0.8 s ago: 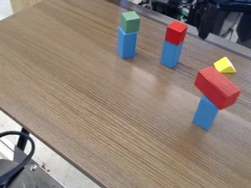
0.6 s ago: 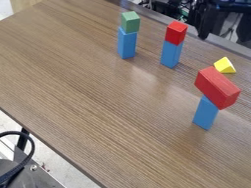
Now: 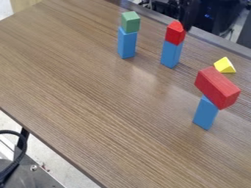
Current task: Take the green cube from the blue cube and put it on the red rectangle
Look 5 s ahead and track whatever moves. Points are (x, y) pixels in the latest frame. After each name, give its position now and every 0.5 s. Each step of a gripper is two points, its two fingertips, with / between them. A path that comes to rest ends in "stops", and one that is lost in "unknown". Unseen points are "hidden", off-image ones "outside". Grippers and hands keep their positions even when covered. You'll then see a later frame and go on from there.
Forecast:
black gripper: (187, 31)/(224, 31) (166, 17)/(198, 14) (142, 16)/(175, 16) (134, 16)/(166, 16) (126, 17)/(156, 15) (119, 18)/(149, 16) (119, 23)/(148, 20) (120, 23)/(147, 21) (121, 25)/(142, 22) (121, 26)/(139, 24) outside

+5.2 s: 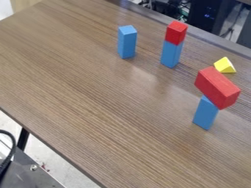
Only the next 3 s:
green cube: hidden (221, 8) (226, 28) (225, 48) (225, 62) (226, 65) (227, 68)
black gripper: outside (209, 8)/(237, 9) (213, 31)/(241, 32) (212, 51)/(240, 54) (212, 64)/(240, 68) (213, 67)/(241, 72) (213, 69)/(242, 74)

